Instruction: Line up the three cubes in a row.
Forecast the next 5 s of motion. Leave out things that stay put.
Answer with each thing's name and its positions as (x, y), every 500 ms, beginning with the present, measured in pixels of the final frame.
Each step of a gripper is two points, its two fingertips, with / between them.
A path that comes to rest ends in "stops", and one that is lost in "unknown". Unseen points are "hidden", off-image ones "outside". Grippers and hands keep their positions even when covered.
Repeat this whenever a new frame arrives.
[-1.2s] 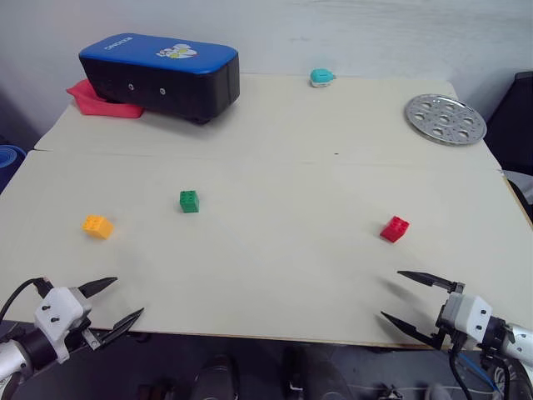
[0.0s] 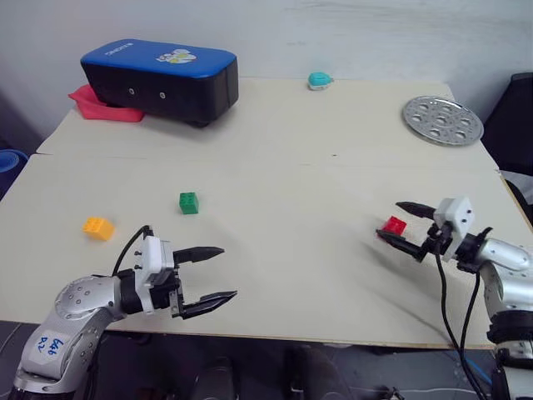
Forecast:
red cube: (394, 229) (353, 243) (302, 261) (300, 264) (314, 264) stops
green cube: (189, 202) (189, 202) (189, 202) (189, 202) (189, 202) (189, 202) (189, 202) (191, 201) (194, 199) (202, 209) (231, 254)
left gripper: (225, 251)/(237, 292) (220, 252)/(234, 292) (215, 256)/(230, 296) (207, 256)/(224, 295) (204, 256)/(221, 294) (155, 246)/(182, 266) (106, 236)/(144, 238) (138, 202)/(172, 202) (165, 197)/(191, 197) (195, 202)/(212, 206) (237, 242)/(241, 265)
right gripper: (396, 203)/(376, 230) (342, 225)/(332, 248) (283, 251)/(282, 271) (281, 255)/(282, 274) (295, 254)/(295, 273) (330, 241)/(326, 269) (365, 228)/(357, 265) (368, 218)/(357, 259) (361, 215)/(350, 256) (359, 220)/(349, 264) (367, 253)/(367, 305)

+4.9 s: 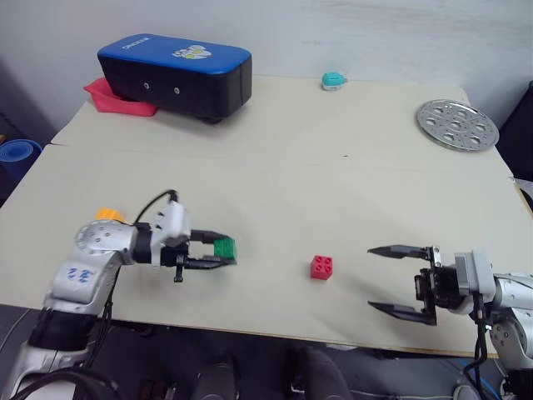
green cube: (225, 251) (254, 267) (262, 261) stops
yellow cube: (98, 226) (98, 226) (98, 226) (98, 226) (98, 226) (98, 226) (98, 226) (101, 223) (131, 216) (163, 234) (196, 251)
left gripper: (231, 238)/(236, 262) (264, 259)/(260, 279) (269, 248)/(266, 271) (257, 238)/(255, 271) (199, 236)/(208, 268) (96, 238)/(125, 251) (63, 224)/(99, 229) (99, 210)/(122, 214) (138, 203)/(148, 213) (175, 223)/(178, 239) (212, 243)/(208, 265)
right gripper: (367, 251)/(368, 302) (366, 261)/(365, 313) (363, 261)/(361, 313) (362, 259)/(360, 310) (355, 252)/(353, 301) (343, 239)/(340, 287) (333, 234)/(329, 282) (334, 237)/(329, 284) (338, 240)/(334, 287) (344, 243)/(340, 291) (350, 245)/(346, 295)

